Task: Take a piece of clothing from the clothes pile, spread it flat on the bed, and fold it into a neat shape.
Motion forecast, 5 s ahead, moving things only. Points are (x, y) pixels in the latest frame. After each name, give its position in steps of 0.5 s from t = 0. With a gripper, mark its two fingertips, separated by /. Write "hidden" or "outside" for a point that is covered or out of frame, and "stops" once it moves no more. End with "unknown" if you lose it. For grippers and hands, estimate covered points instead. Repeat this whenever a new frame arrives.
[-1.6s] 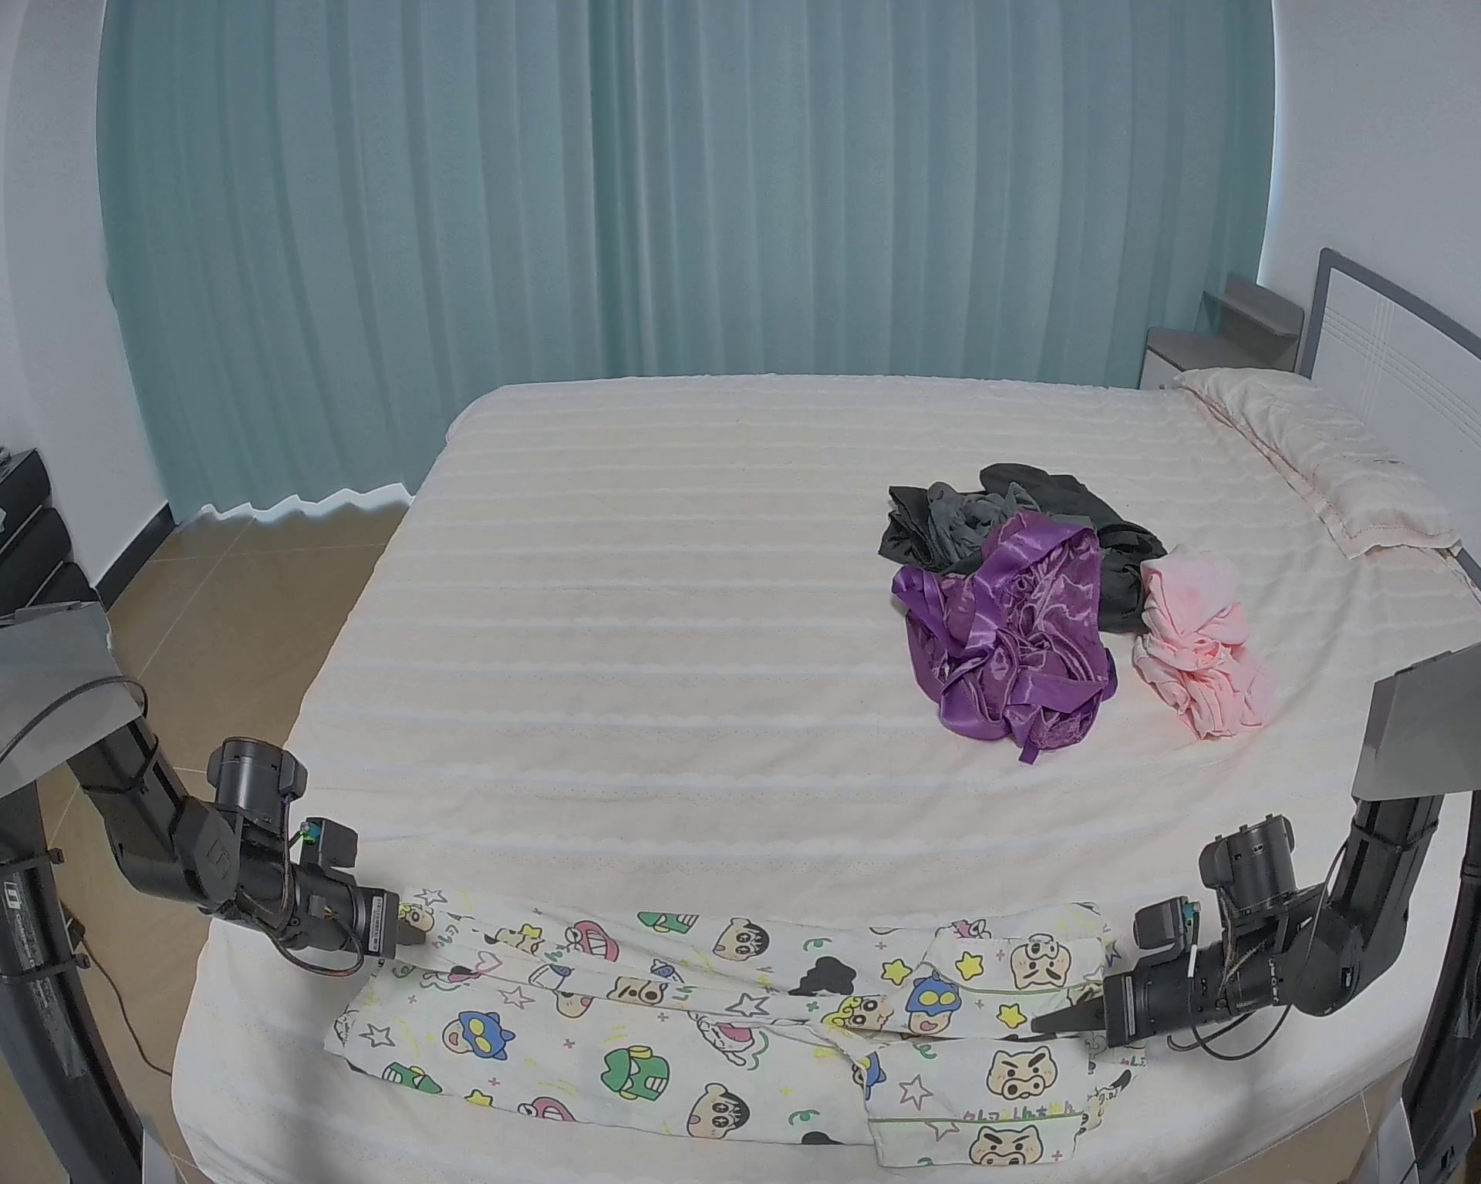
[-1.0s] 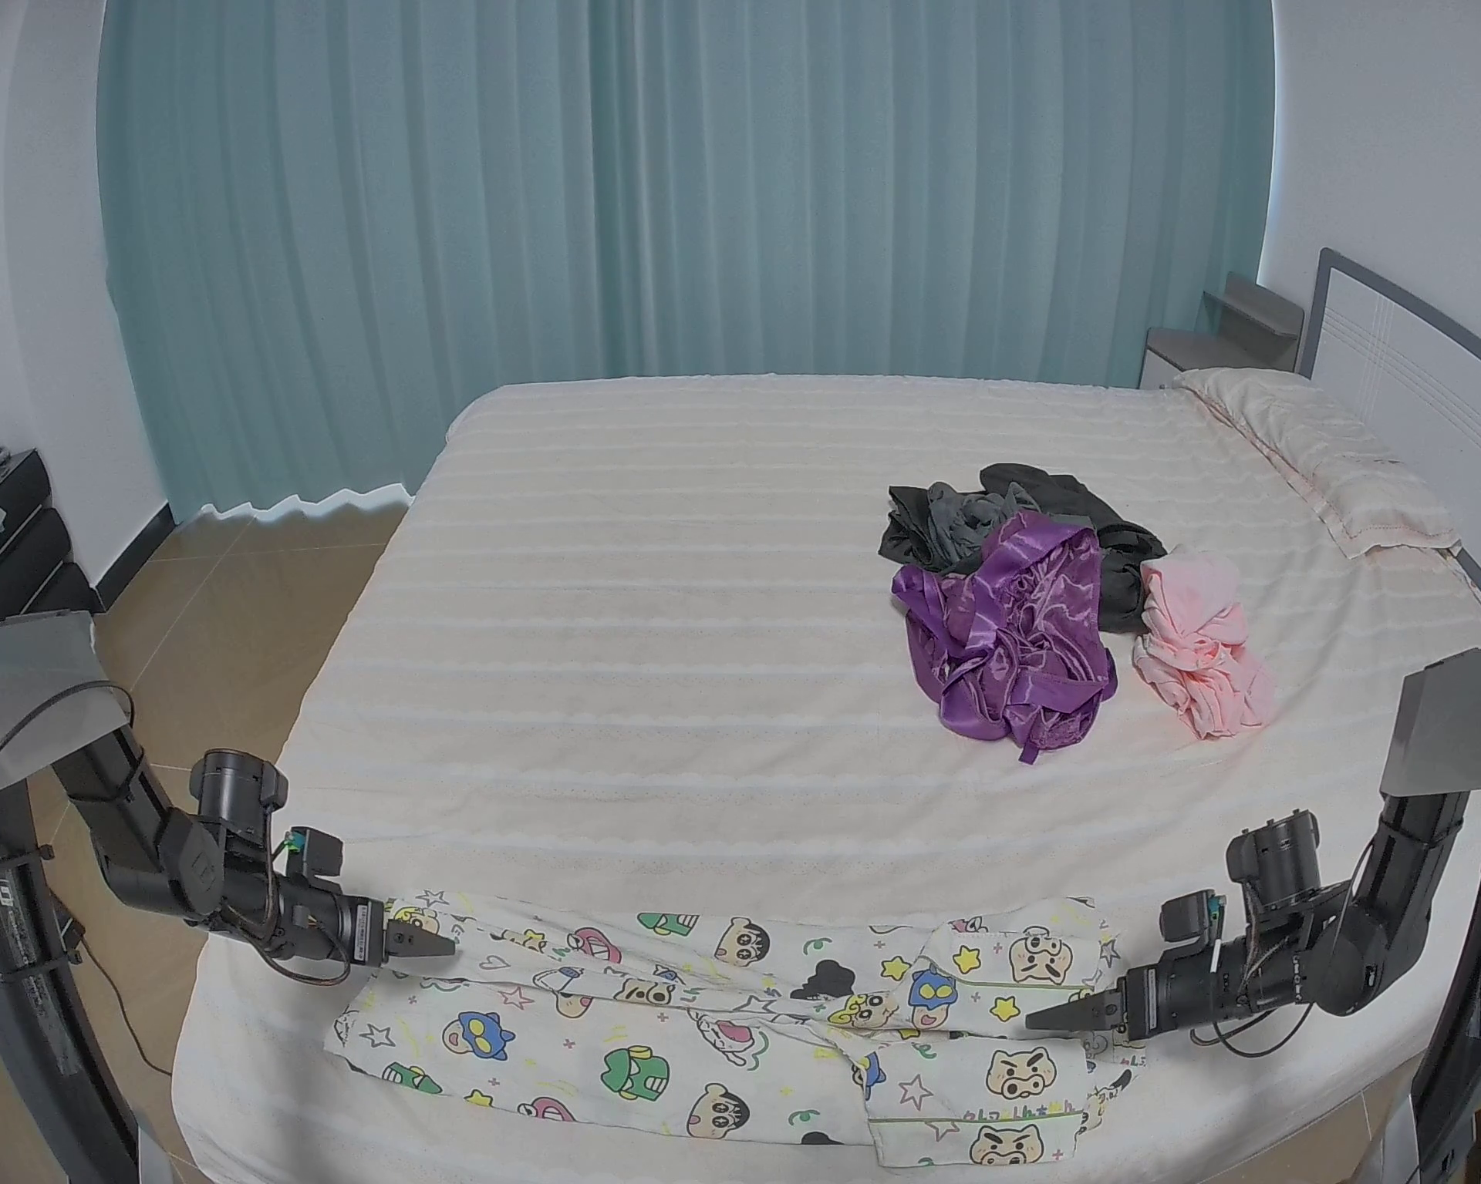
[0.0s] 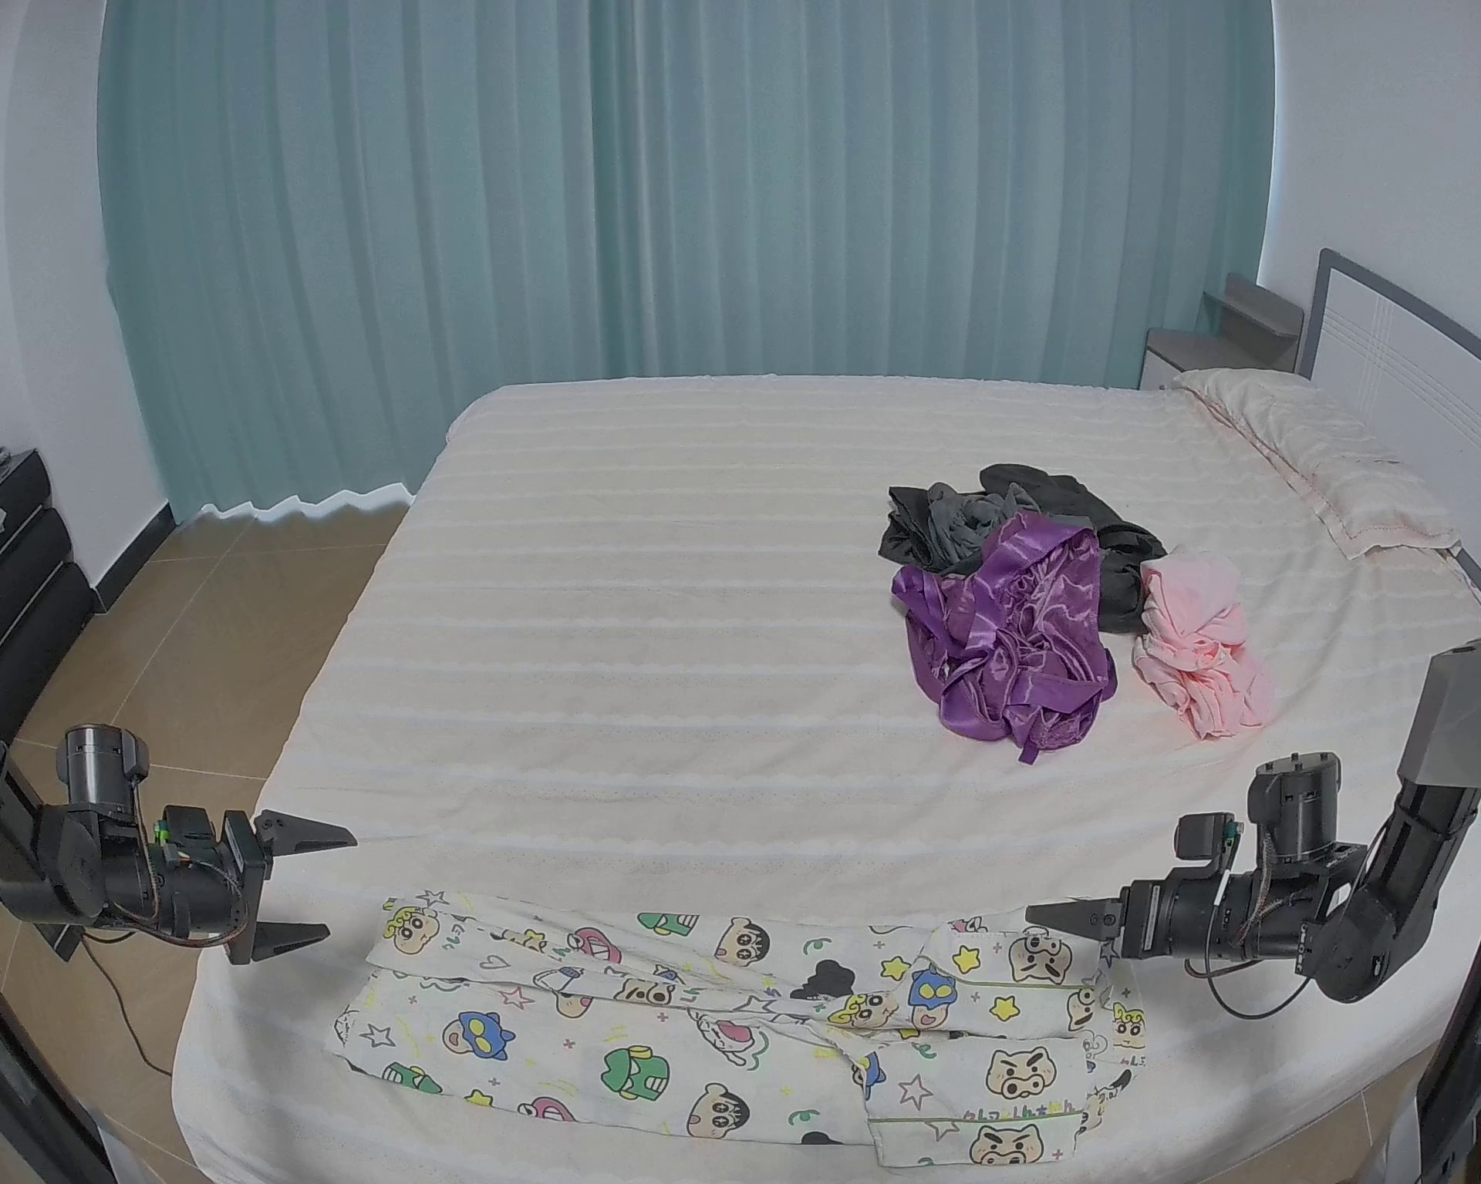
robot's right gripper: (1029, 916)/(1093, 913) (1023, 937)/(1087, 936) (1023, 934)/(1086, 934) (1057, 943)/(1060, 943) (1058, 958)/(1092, 957) (1051, 972)/(1106, 970) (1076, 973)/(1078, 973) (1075, 937)/(1078, 936) (1061, 895)/(1064, 895) (1028, 880)/(1102, 884) (950, 840)/(1034, 845)

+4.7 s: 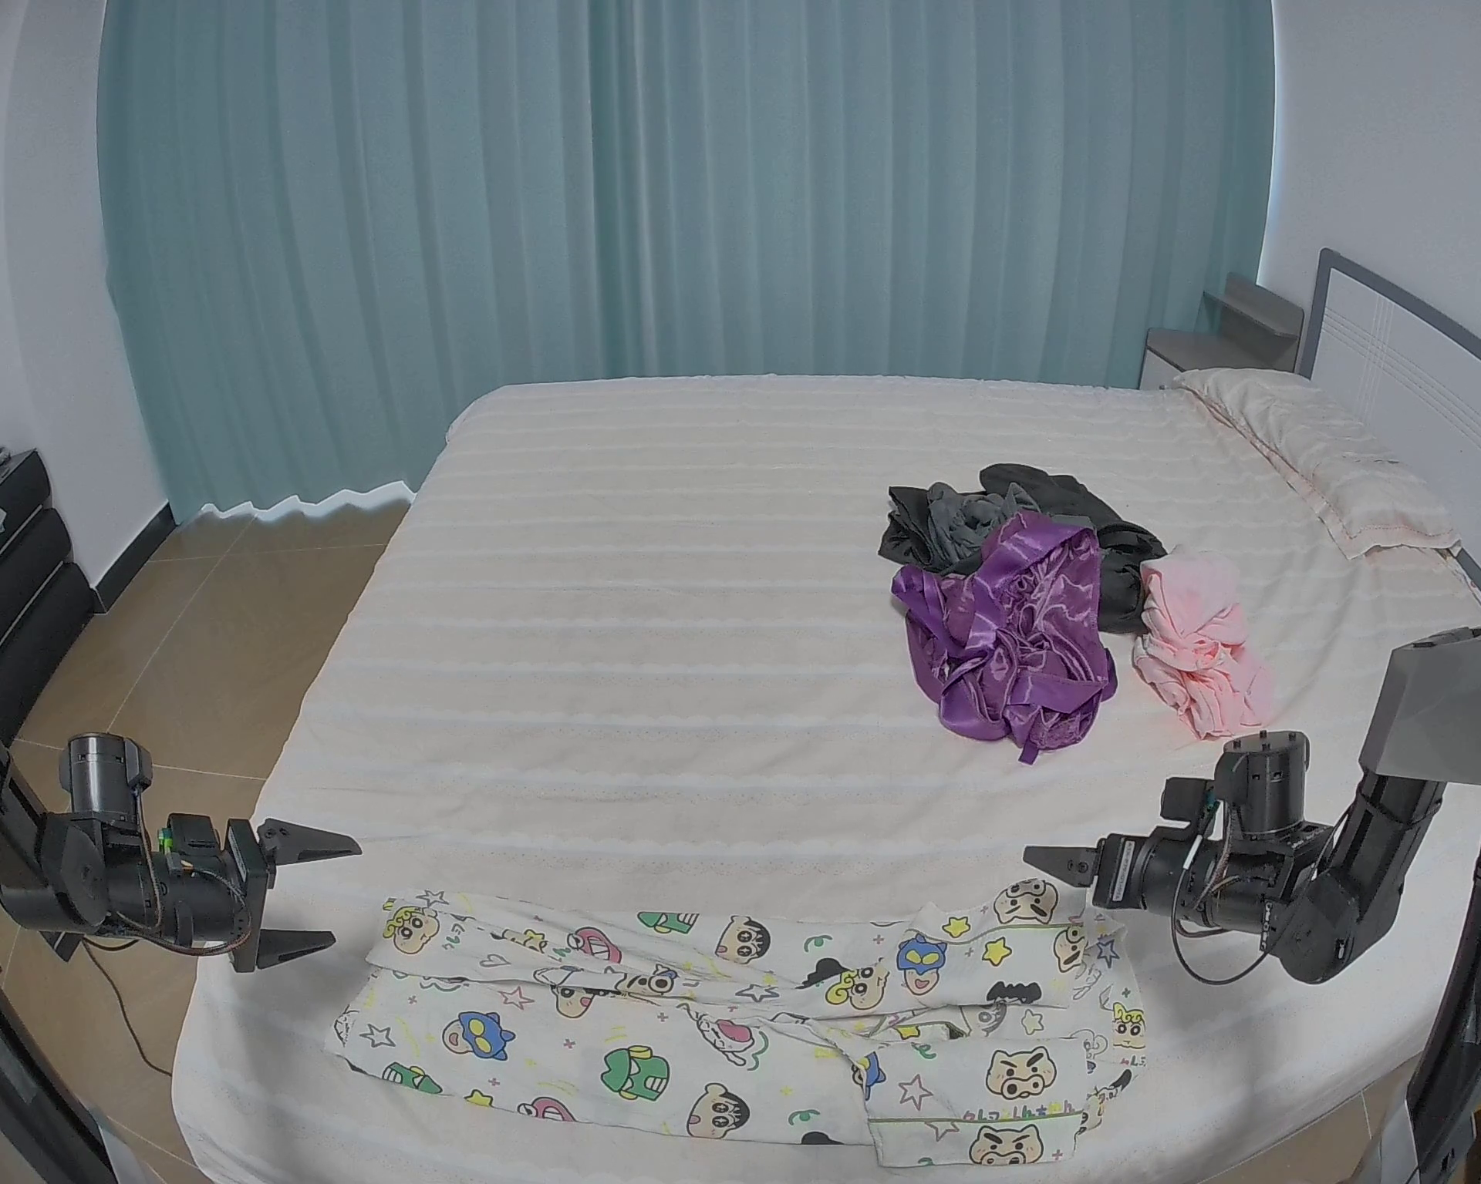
robot's right gripper: (1024, 841)/(1100, 846) (863, 853)/(952, 859) (774, 944)/(871, 940) (764, 1004)/(864, 990) (844, 946)/(945, 942) (1053, 994)/(1132, 976) (1040, 979)/(1113, 954) (1003, 989)/(1071, 973) (1036, 986)/(1039, 985) (1073, 990)/(1077, 991) (1058, 973)/(1115, 993)

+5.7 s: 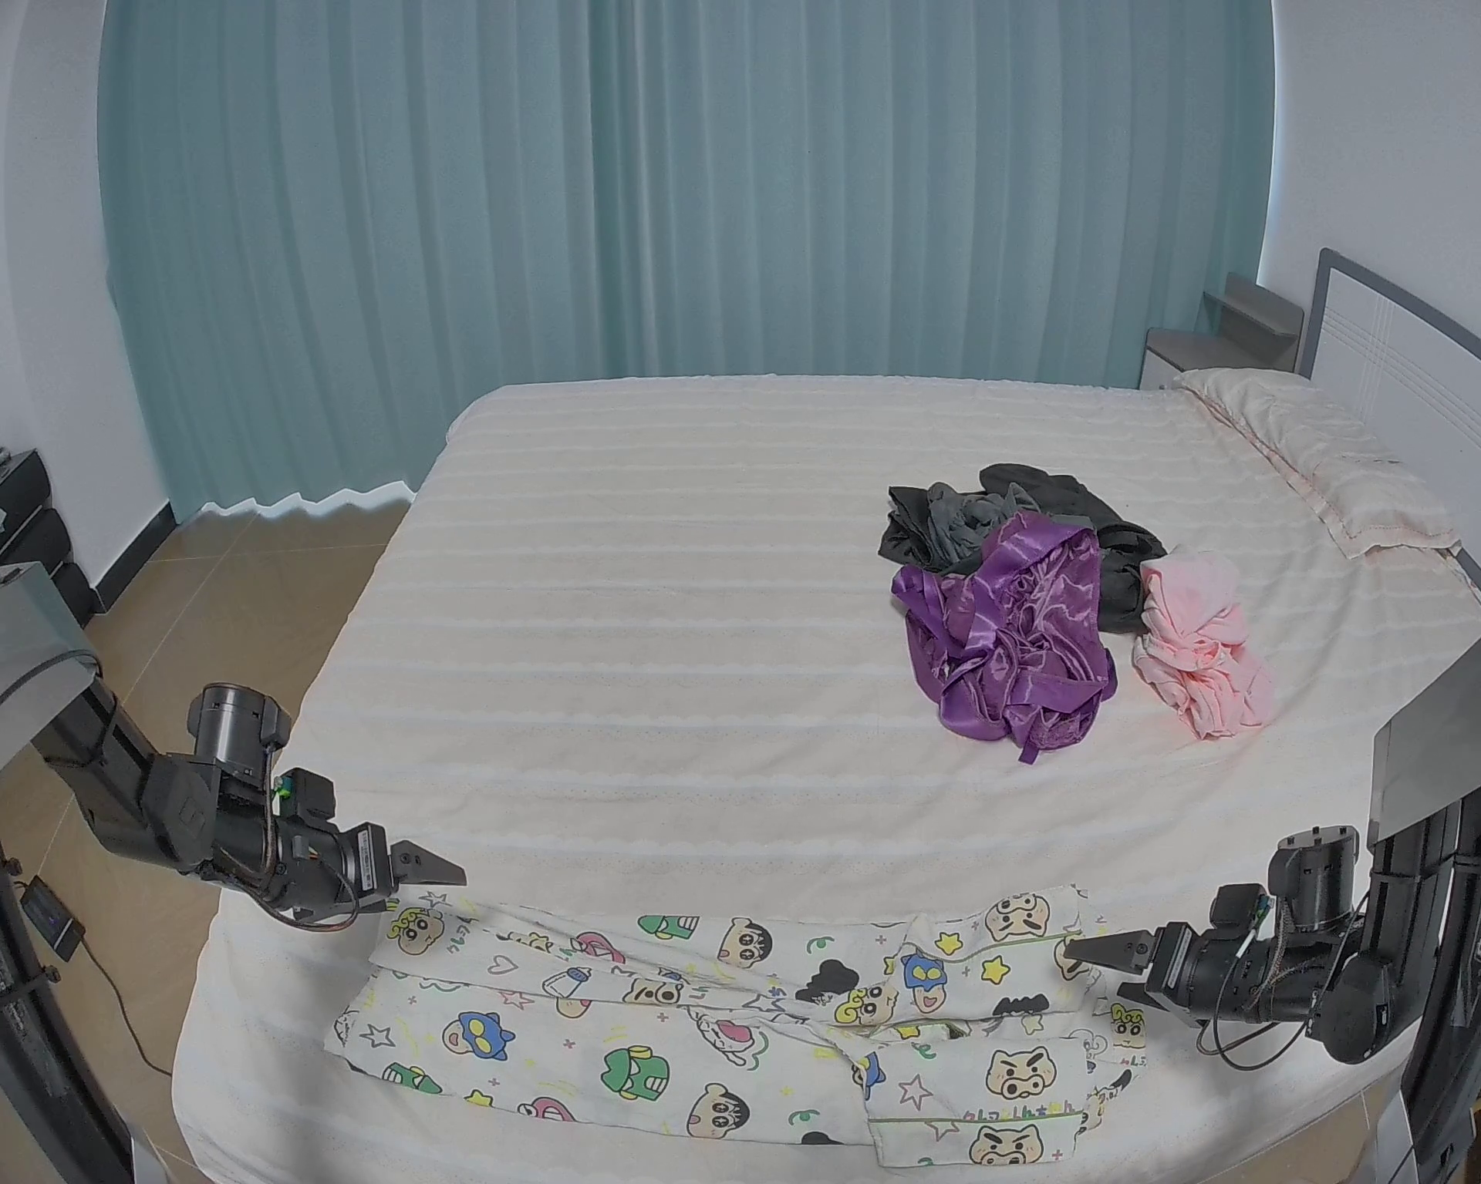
robot's left gripper: (386, 912)/(463, 887) (398, 926)/(473, 901) (396, 927)/(470, 901) (416, 919)/(419, 917) (392, 931)/(396, 930) (369, 978)/(373, 978) (338, 978)/(411, 979) (364, 971)/(433, 966) (384, 901)/(456, 896) (521, 942)/(616, 934) (574, 980)/(678, 979)

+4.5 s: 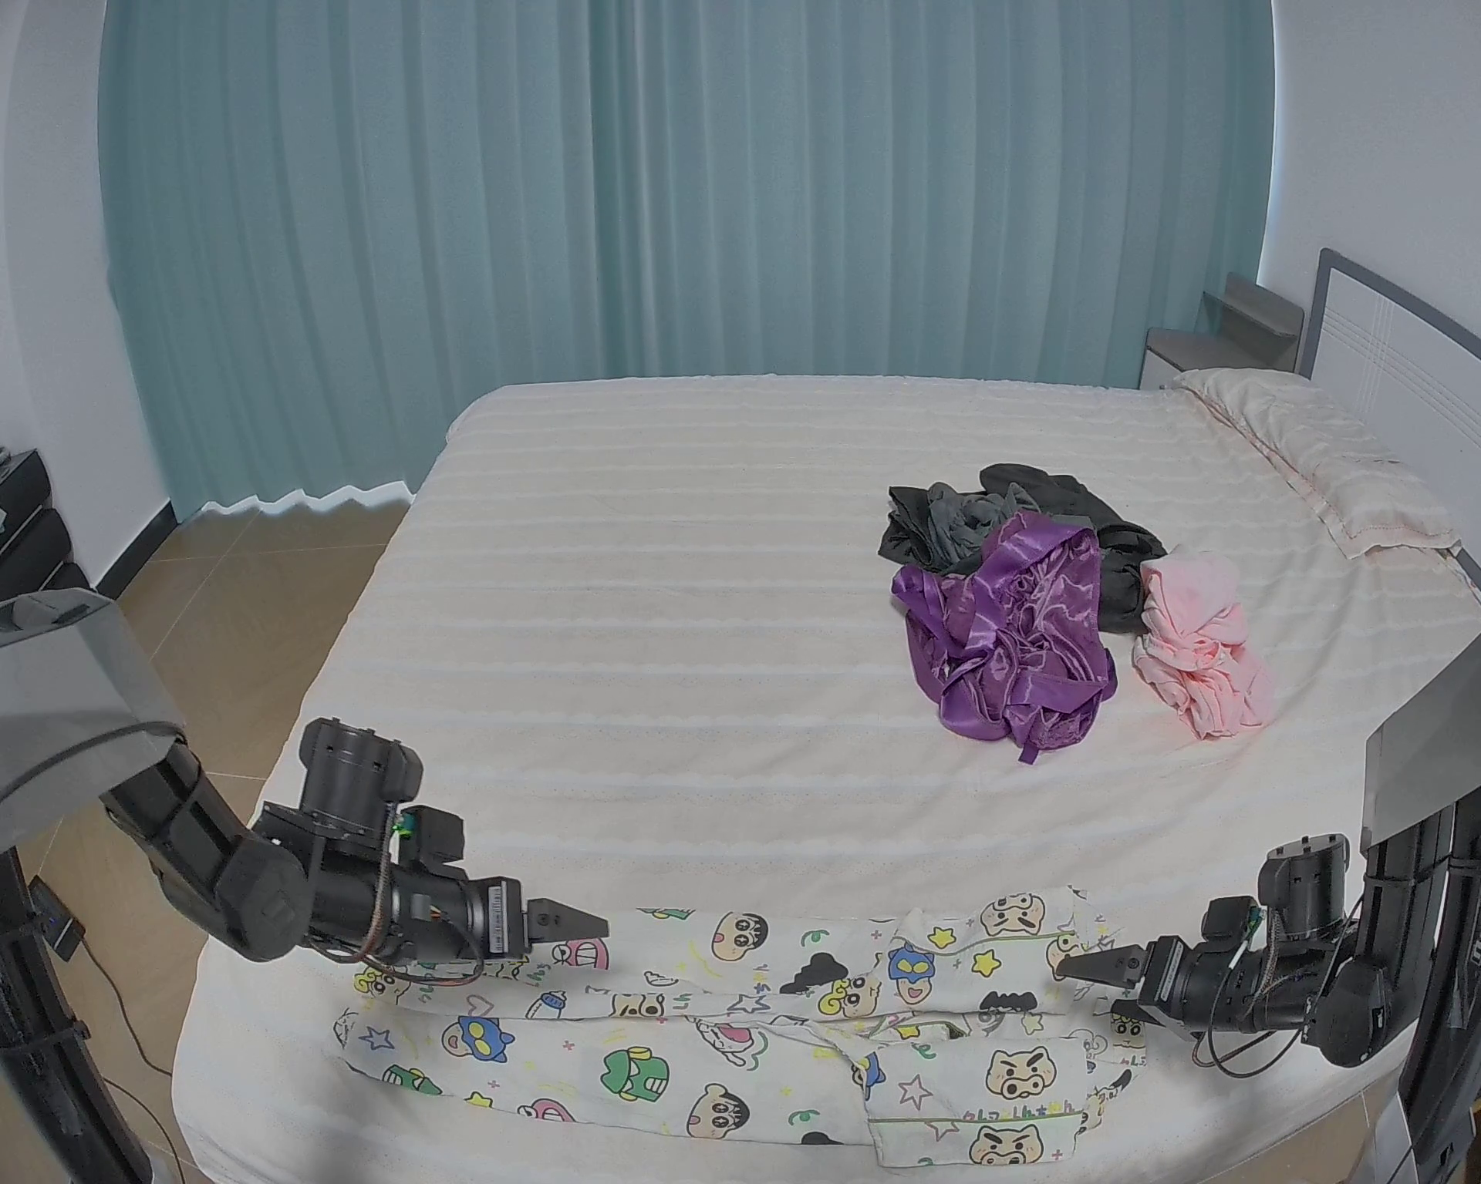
robot's left gripper: (521, 942)/(616, 934) (574, 980)/(678, 979) (603, 986)/(709, 979) (540, 1026)/(652, 1025) (473, 1060)/(592, 1058) (435, 959)/(541, 928) (399, 1024)/(505, 1003) (353, 1020)/(461, 1008) (342, 973)/(430, 949) (353, 997)/(435, 976) (391, 997)/(395, 996)

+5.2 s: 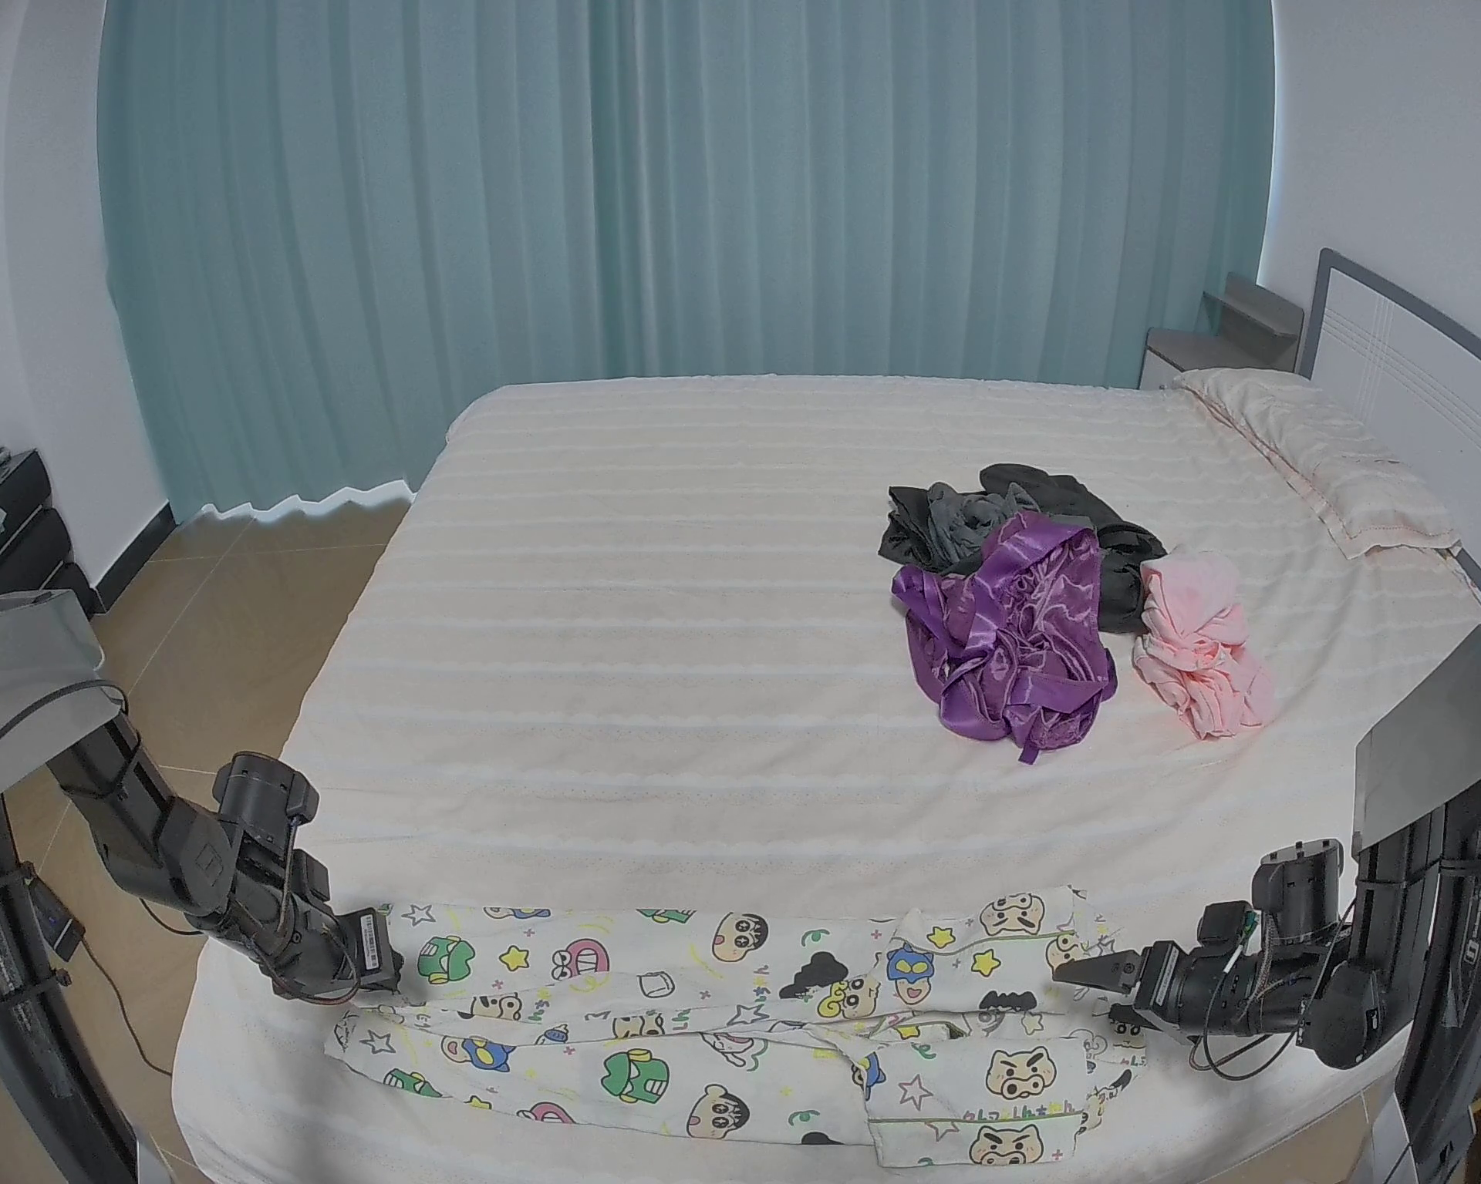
robot's left gripper: (388, 983)/(392, 982) (377, 952)/(381, 951) (376, 913)/(380, 911) (351, 976)/(415, 949) (354, 1002)/(440, 972) (374, 1012)/(437, 996) (387, 998)/(391, 997) (365, 999)/(369, 998) (345, 1020)/(377, 1017) (325, 1033)/(416, 1012) (359, 1060)/(452, 1024)

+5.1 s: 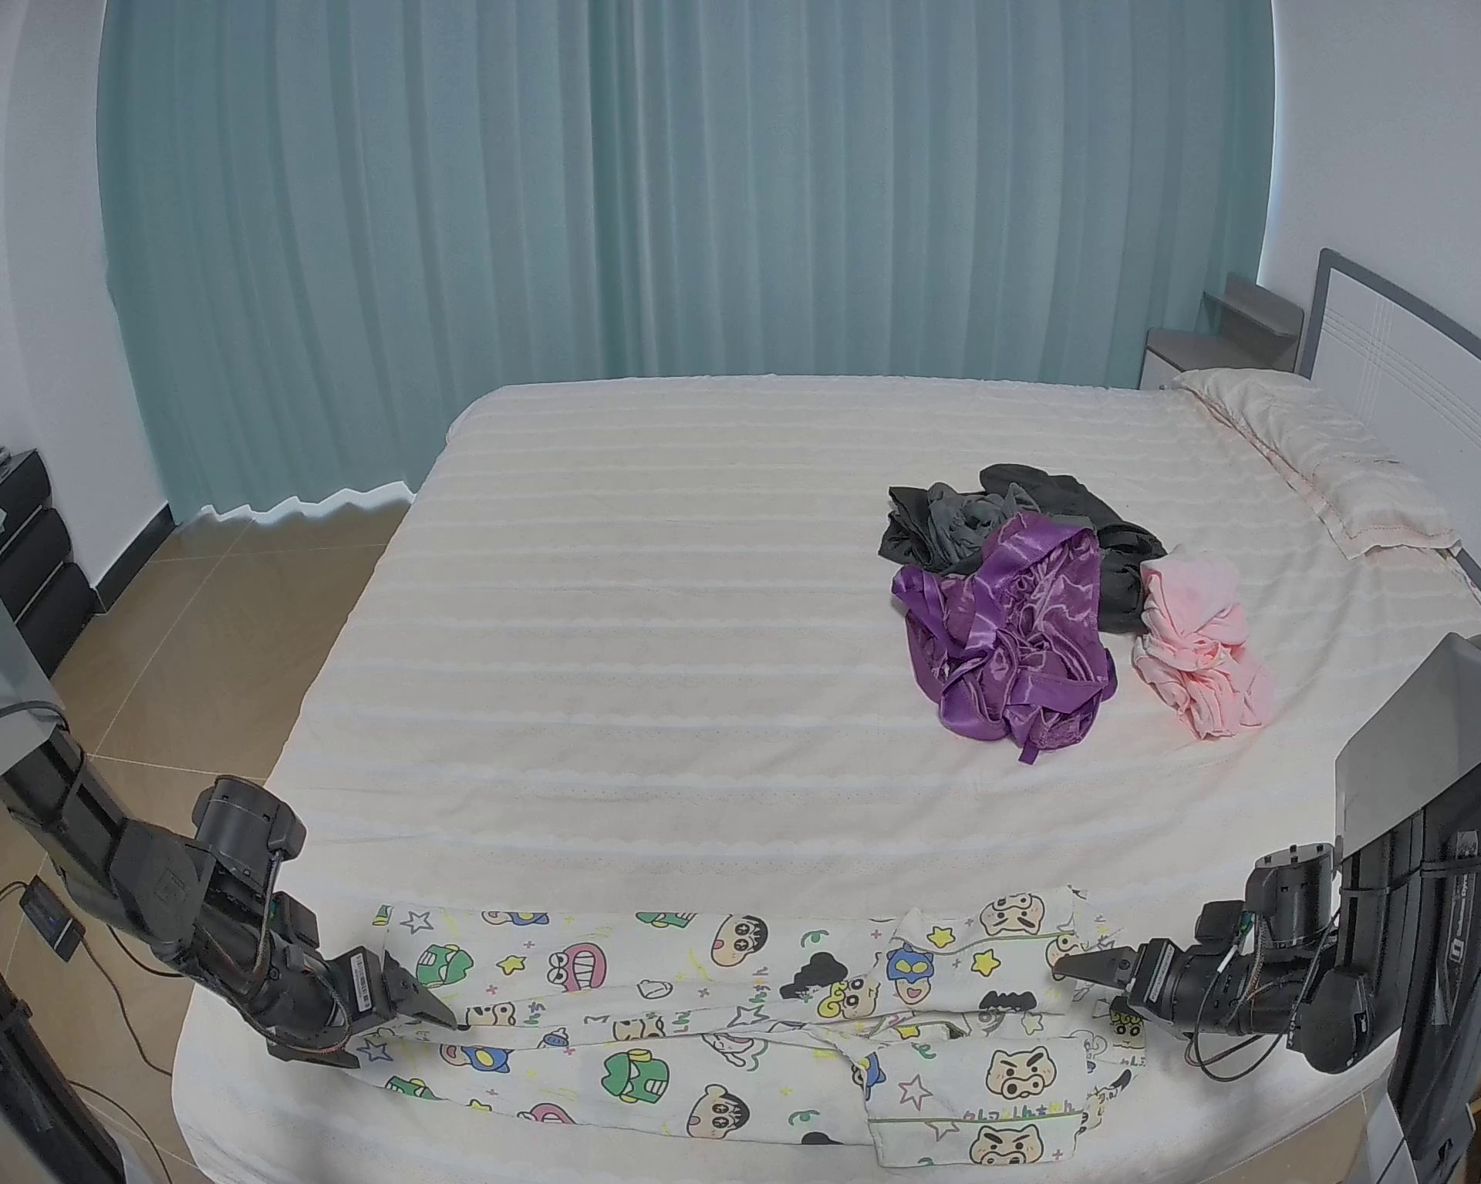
robot's left gripper: (360, 1068)/(454, 1030) (373, 1053)/(468, 1007) (370, 1037)/(458, 983) (397, 996)/(401, 993) (397, 961)/(401, 959) (397, 949)/(401, 946) (386, 916)/(390, 914) (399, 807)/(403, 804) (401, 794)/(405, 792) (397, 867)/(400, 865) (398, 935)/(402, 933)
robot's right gripper: (1060, 966)/(1115, 1004) (1060, 967)/(1115, 1004) (1059, 967)/(1115, 1004) (1056, 969)/(1112, 1006) (1027, 963)/(1088, 993) (1001, 957)/(1068, 978) (1027, 956)/(1031, 957) (1037, 930)/(1040, 931) (1039, 928)/(1042, 929) (1043, 946)/(1046, 948) (1045, 980)/(1049, 982)

